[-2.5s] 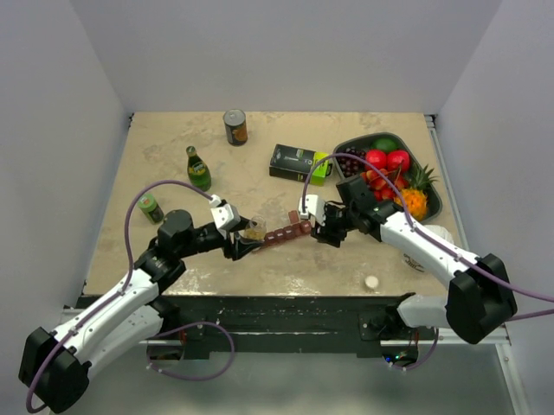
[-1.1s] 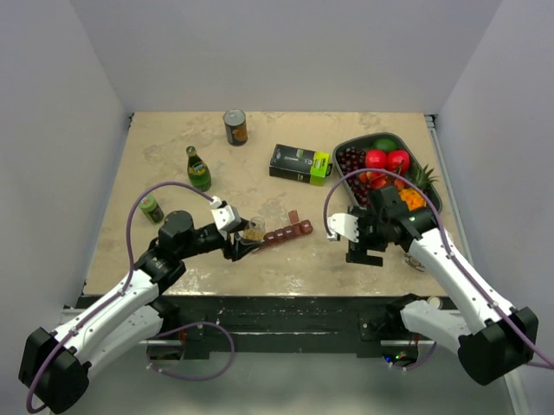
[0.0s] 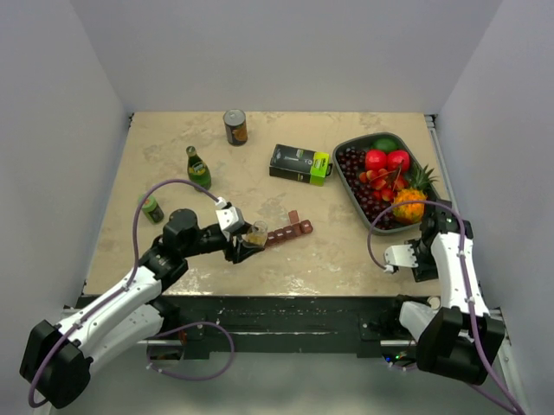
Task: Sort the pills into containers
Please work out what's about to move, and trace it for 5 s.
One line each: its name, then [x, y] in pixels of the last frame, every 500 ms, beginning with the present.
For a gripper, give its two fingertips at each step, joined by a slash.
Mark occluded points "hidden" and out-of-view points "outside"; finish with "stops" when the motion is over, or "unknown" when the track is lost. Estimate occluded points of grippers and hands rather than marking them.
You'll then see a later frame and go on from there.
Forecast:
small white bottle cap: [434, 302] hidden hidden hidden hidden hidden hidden hidden hidden hidden [388, 266]
robot's right gripper: [446, 278]/[438, 258] [451, 274]/[443, 255] [451, 277]/[442, 252] [396, 266]/[392, 241] [420, 294]/[416, 274] [434, 300]/[429, 279] [436, 302]/[430, 286] [434, 299]/[431, 289] [433, 297]/[433, 296] [429, 286]/[429, 286] [384, 257]/[384, 257]

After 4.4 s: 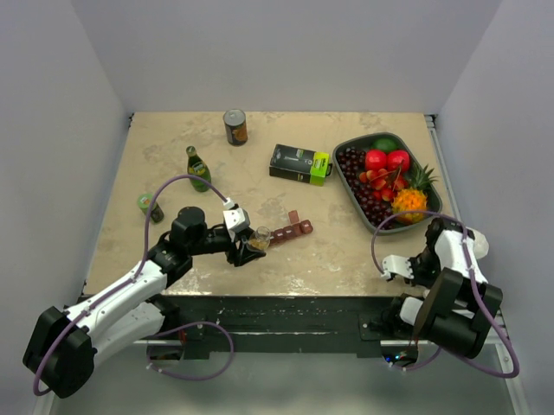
clear pill bottle: [259, 239] [259, 239] [257, 238] [257, 237] [256, 237] [256, 235] [255, 227] [258, 219] [263, 211] [267, 226] [272, 231]
small white bottle cap: hidden [394, 269] [348, 250] [338, 246] [338, 246] hidden [338, 246] stops
robot's left gripper: [260, 237]/[265, 253] [260, 237]/[266, 253] [258, 236]/[264, 251] [256, 236]/[262, 251] [256, 235]/[262, 250] [256, 234]/[262, 250] [258, 223]/[265, 239] [259, 221]/[267, 234] [265, 210]/[275, 220] [270, 223]/[278, 237] [276, 230]/[282, 246]
robot's right gripper: [430, 288]/[430, 288] [395, 263]/[395, 262] [340, 241]/[341, 239] [328, 228]/[332, 210] [325, 246]/[327, 226] [331, 253]/[331, 234] [306, 229]/[305, 203] [291, 239]/[291, 212] [275, 244]/[273, 219] [297, 223]/[293, 195] [279, 239]/[271, 212]

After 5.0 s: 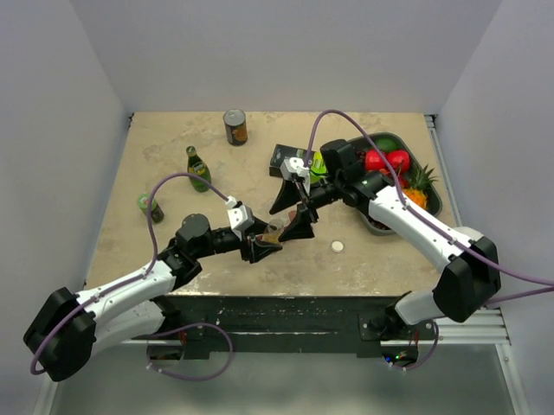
clear pill bottle: [273, 232] [273, 232] [274, 233] [274, 232] [273, 230] [271, 228] [268, 226] [264, 224] [247, 181] [242, 148] [259, 162]
robot's left gripper: [277, 230]/[282, 246] [277, 228]/[282, 245] [277, 229]/[283, 244] [276, 224]/[285, 247] [271, 223]/[281, 245] [272, 219]/[282, 240] [275, 223]/[281, 236] [266, 222]/[274, 237] [233, 169]/[245, 182] [244, 163]/[251, 185] [255, 171]/[261, 191]
robot's right gripper: [278, 238]/[270, 213] [271, 232]/[268, 221] [270, 231]/[267, 221] [271, 225]/[268, 216] [271, 218]/[269, 210] [269, 216]/[267, 209] [269, 215]/[267, 208] [301, 201]/[303, 173] [321, 202]/[330, 177] [324, 202]/[334, 178] [329, 200]/[340, 175]

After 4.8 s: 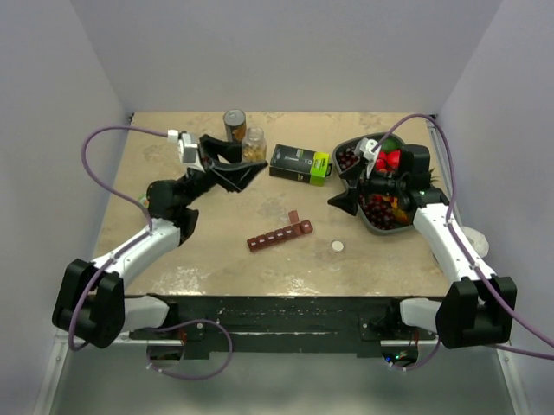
clear pill bottle: [254, 146] [267, 187] [281, 228] [284, 225] [287, 222] stops
robot's left gripper: [259, 145]/[265, 160] [272, 211]/[275, 232] [281, 227]/[283, 243] [281, 225]/[284, 240] [280, 227]/[284, 241] [278, 228]/[282, 241] stops
robot's right gripper: [328, 201]/[339, 176] [331, 199]/[343, 174] [334, 200]/[347, 175] [336, 201]/[351, 176] stops

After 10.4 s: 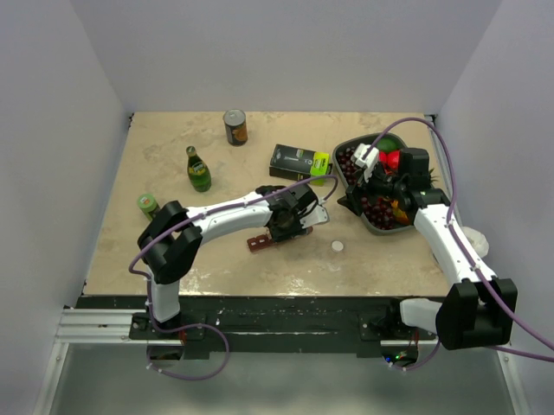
clear pill bottle: hidden hidden hidden hidden hidden hidden [281, 224] [267, 246] [262, 247] stops
robot's left gripper: [275, 222]/[279, 238] [275, 222]/[279, 238] [275, 223]/[279, 239] [272, 225]/[277, 240] [269, 224]/[275, 239] [268, 222]/[275, 237] [275, 217]/[283, 233] [269, 243]/[275, 259] [266, 239]/[271, 258] stops
robot's right gripper: [338, 200]/[353, 175] [338, 201]/[353, 176] [338, 201]/[353, 176] [339, 200]/[354, 176] [339, 200]/[354, 176] [339, 200]/[354, 176] [339, 201]/[353, 176] [331, 217]/[333, 189] [329, 242]/[327, 213] [338, 259]/[333, 231] [337, 255]/[334, 233]

